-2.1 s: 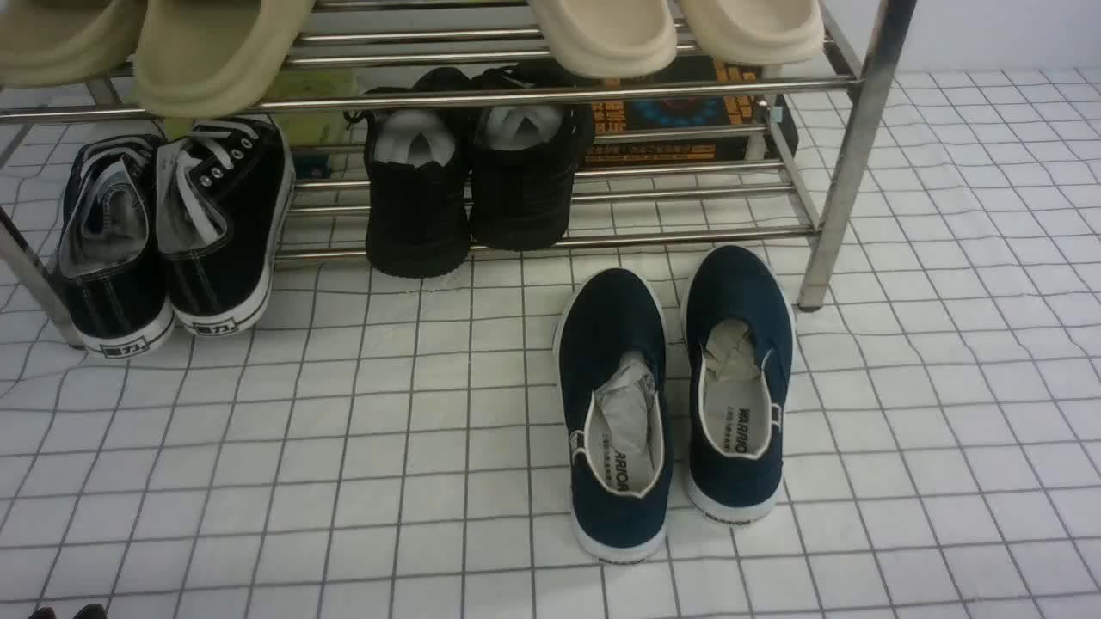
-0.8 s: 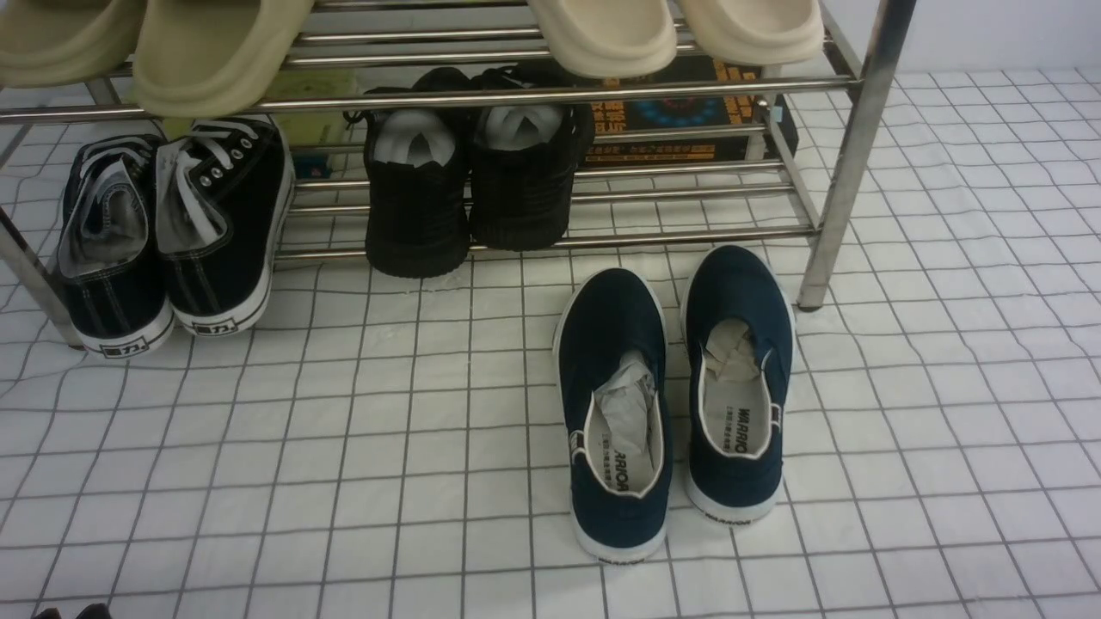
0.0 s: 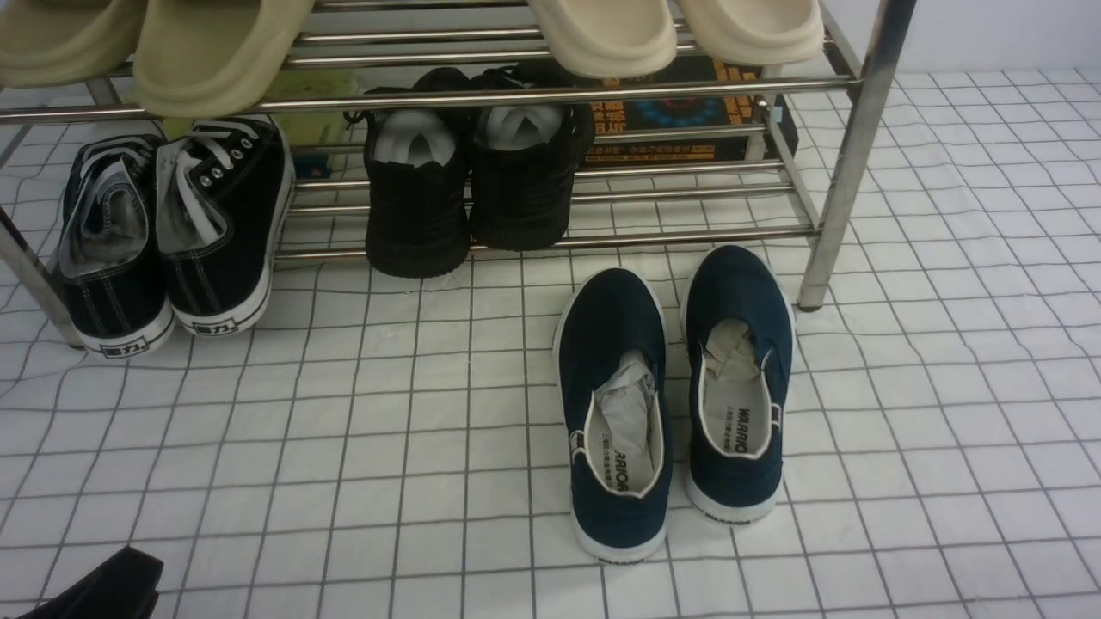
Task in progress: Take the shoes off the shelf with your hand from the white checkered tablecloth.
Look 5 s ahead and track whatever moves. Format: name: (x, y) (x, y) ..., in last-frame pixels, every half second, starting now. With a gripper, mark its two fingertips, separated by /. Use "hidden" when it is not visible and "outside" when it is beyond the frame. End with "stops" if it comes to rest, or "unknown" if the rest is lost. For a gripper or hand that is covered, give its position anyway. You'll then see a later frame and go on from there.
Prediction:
black canvas sneaker with white laces: (114, 246) (114, 246) (114, 246) (114, 246) (114, 246) (107, 249) (65, 263) (46, 349) (80, 469) (89, 483) (91, 481)
robot's left gripper: (141, 594)/(144, 568) (126, 551)/(126, 551) (96, 433)/(96, 433) outside (34, 253)/(73, 234) (61, 302)/(105, 282) outside outside outside outside (108, 287)/(110, 286)

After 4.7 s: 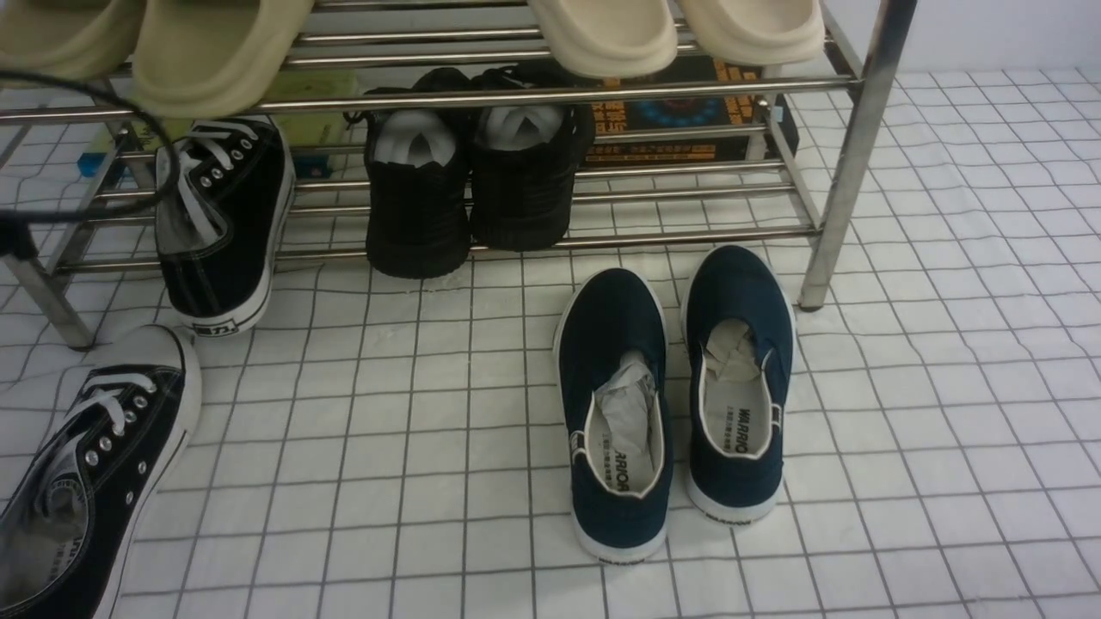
black canvas sneaker with white laces: (224, 222) (220, 224) (215, 226) (219, 258) (254, 403) (250, 447) (235, 465) (231, 478) stops
robot's left gripper: outside (123, 261)/(143, 250) (149, 259)/(192, 229) (154, 285)/(156, 284) (158, 423)/(160, 422) (156, 504)/(160, 503) (138, 511)/(142, 510) (83, 493)/(135, 484) (29, 491)/(31, 491) (40, 485)/(40, 485) (20, 479)/(22, 479)

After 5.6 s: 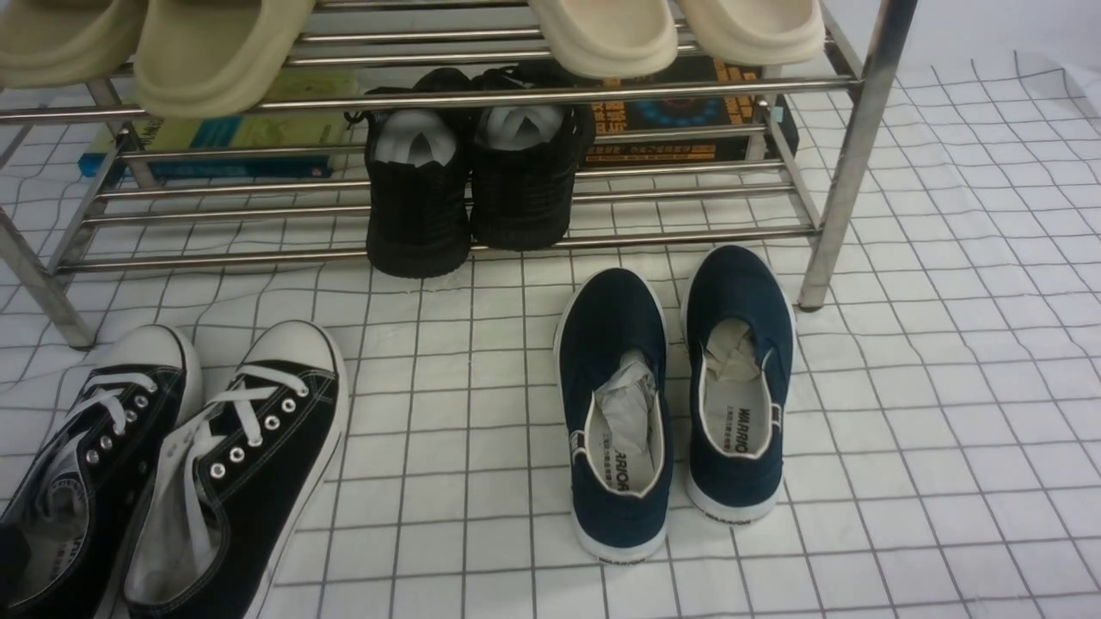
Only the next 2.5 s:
robot's left gripper: (11, 549)/(16, 549) outside outside stops

